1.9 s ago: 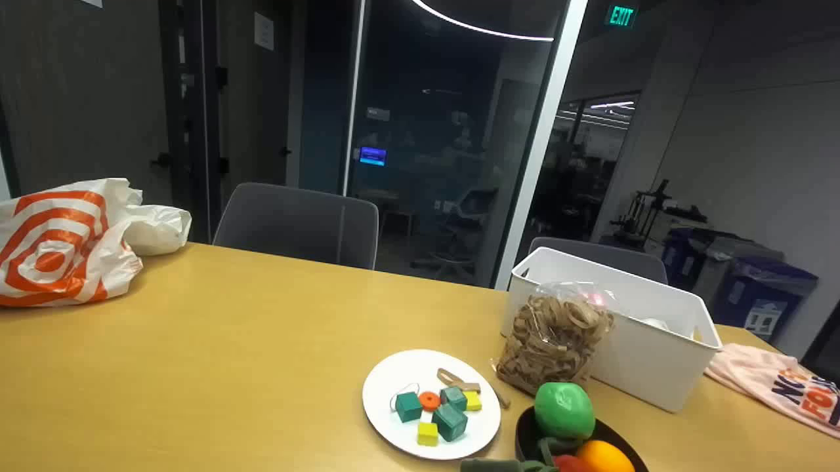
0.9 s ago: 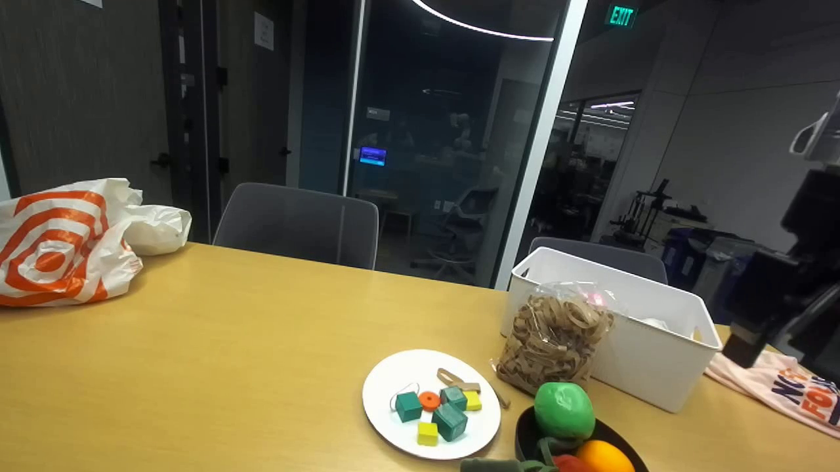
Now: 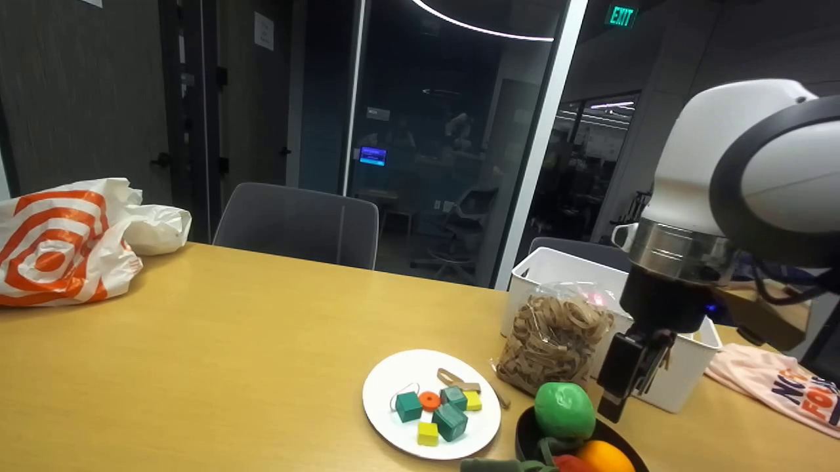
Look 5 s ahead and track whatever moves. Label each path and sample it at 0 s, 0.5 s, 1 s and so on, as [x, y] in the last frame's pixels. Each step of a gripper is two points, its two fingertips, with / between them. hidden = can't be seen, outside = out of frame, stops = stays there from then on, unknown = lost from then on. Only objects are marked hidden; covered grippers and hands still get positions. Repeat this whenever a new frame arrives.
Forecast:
green toy fruit: [564, 410] [564, 410] [564, 410] [564, 411] [565, 412] [573, 401] [647, 386] [674, 419] [688, 452] [688, 465] [688, 465]
gripper: [637, 387]/[610, 415] [624, 397]/[597, 426] [612, 406]/[584, 438] [591, 404]/[562, 434] [577, 398]/[551, 425] [586, 391]/[556, 412] [662, 377]/[624, 383] [726, 422]/[678, 422] [729, 413]/[672, 409] [687, 395]/[637, 394] [641, 425]/[597, 443]

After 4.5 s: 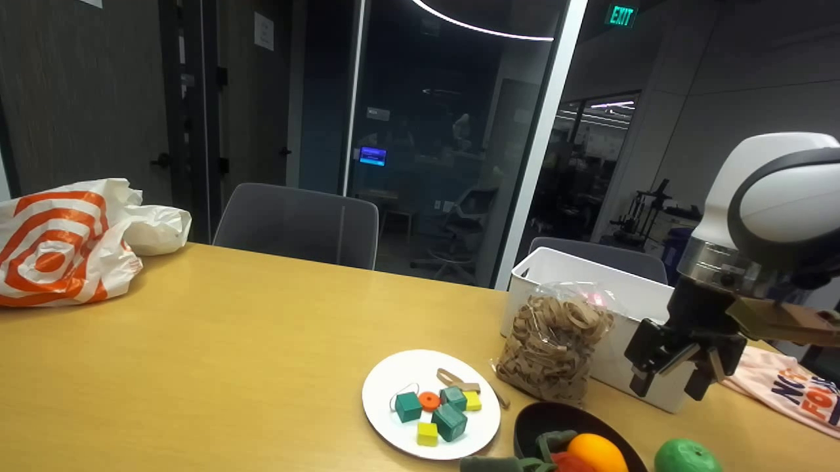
orange toy fruit: [596, 459] [590, 457] [585, 455] [578, 453] [566, 446] [563, 443] [568, 445] [573, 447] [572, 448] [570, 446] [631, 441]
red plush radish with green leaves: [535, 467] [535, 467] [534, 468] [530, 468] [515, 463] stops
gripper: [691, 395]/[640, 393] [643, 424]/[600, 440] [622, 452]/outside [611, 463]/outside [596, 442]/[551, 458] [584, 429]/[530, 427] [599, 420]/[540, 415] [610, 440]/[549, 436] [605, 448]/[547, 445] [596, 448]/[549, 446] [622, 412]/[575, 408]

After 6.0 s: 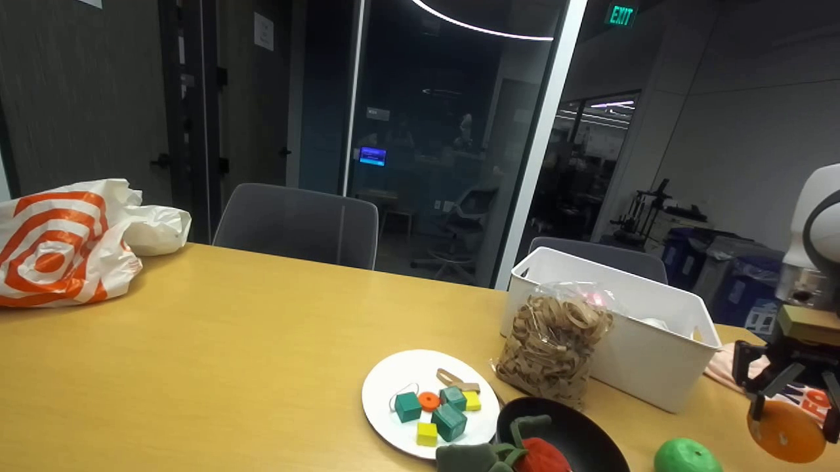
orange toy fruit: [786, 430] [778, 443] [770, 456] [763, 468] [756, 465] [742, 465] [718, 462] [718, 462] [718, 462] [717, 461] [706, 459]
red plush radish with green leaves: [509, 460] [509, 460] [509, 460] [509, 460] [509, 460] [499, 457] [508, 448] [531, 430] [602, 355] [761, 357] [763, 446]
black bowl: [563, 447] [563, 447] [563, 447] [563, 447] [563, 447] [562, 447] [568, 441] [577, 440] stops
gripper: [825, 437]/[759, 419] [810, 459]/[730, 434] [747, 392]/[676, 369] [655, 420]/[590, 410] [609, 448]/[554, 461] [584, 451]/[535, 468] [564, 454]/[544, 460] [566, 430]/[561, 431] [643, 345]/[638, 345] [824, 342]/[816, 342] [823, 454]/[814, 453]

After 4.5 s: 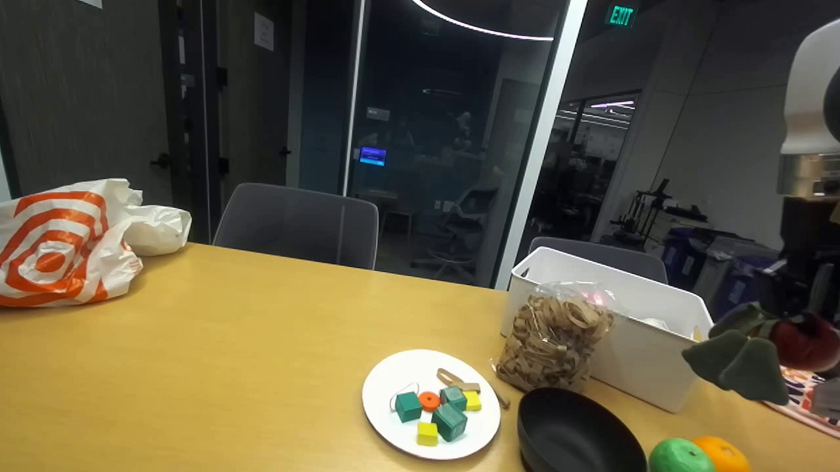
orange toy fruit: [718, 462] [707, 459] [694, 451] [691, 445] stops
red plush radish with green leaves: [761, 351] [762, 440] [753, 459] [739, 452] stops
gripper: [817, 336]/[809, 337] [826, 447]/[817, 447] outside [830, 422]/[764, 414] [769, 316]/[697, 307] [680, 288]/[622, 279] [618, 298]/[569, 282] [591, 315]/[545, 294] [597, 306]/[557, 275] [604, 311]/[566, 277] [607, 322]/[567, 287]

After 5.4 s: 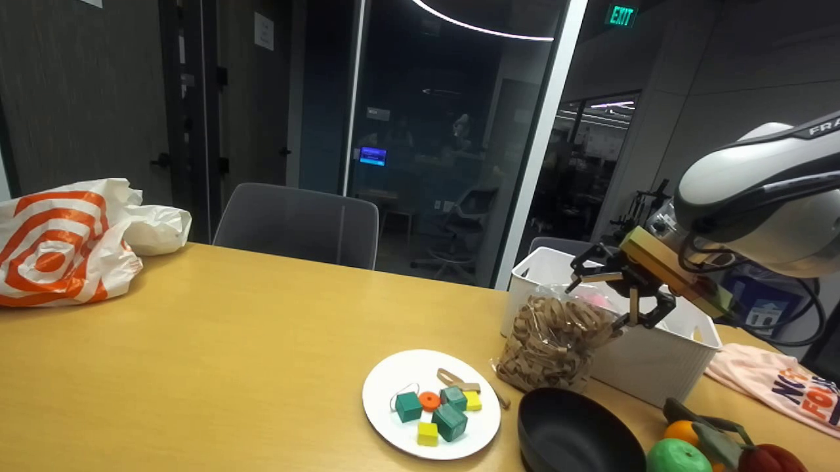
clump of tan rubber bands: [585, 320] [592, 324] [592, 328] [593, 324] [601, 303] [611, 275] [618, 266] [633, 313] [606, 397] [597, 427] [574, 445]
gripper: [611, 328]/[569, 294] [622, 339]/[575, 310] [608, 338]/[582, 323] [597, 325]/[593, 322] [604, 298]/[600, 295] [614, 256]/[610, 252] [619, 243]/[616, 241] [635, 298]/[632, 296] [606, 381]/[603, 379] [601, 415]/[596, 413] [614, 415]/[577, 402]

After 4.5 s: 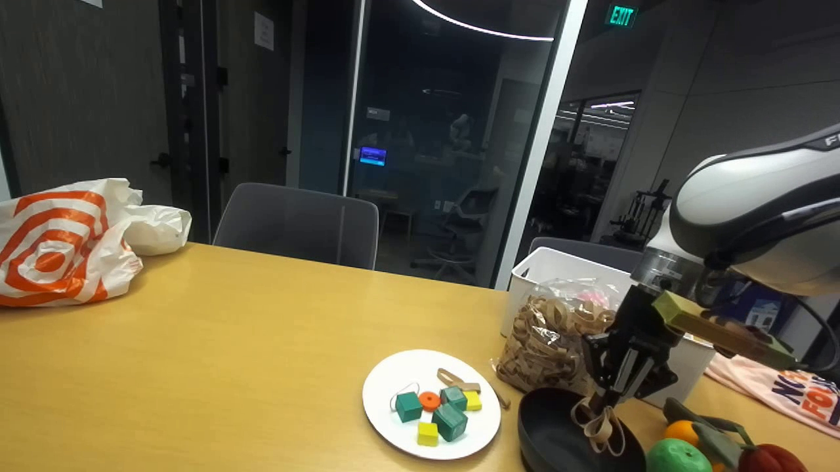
clump of tan rubber bands: [598, 426] [576, 444] stops
large teal block: [449, 421] [449, 421] [449, 421] [449, 421] [449, 421] [449, 421] [449, 421] [450, 421] [451, 422] [475, 408] [513, 384]
gripper: [600, 413]/[597, 412] [614, 417]/[579, 405] [601, 396]/[548, 385] [556, 388]/[505, 388] [517, 389]/[467, 394] [494, 397]/[447, 409] [477, 402]/[430, 415] [474, 403]/[428, 416] [466, 410]/[433, 420] [465, 410]/[443, 415] [501, 375]/[479, 377]

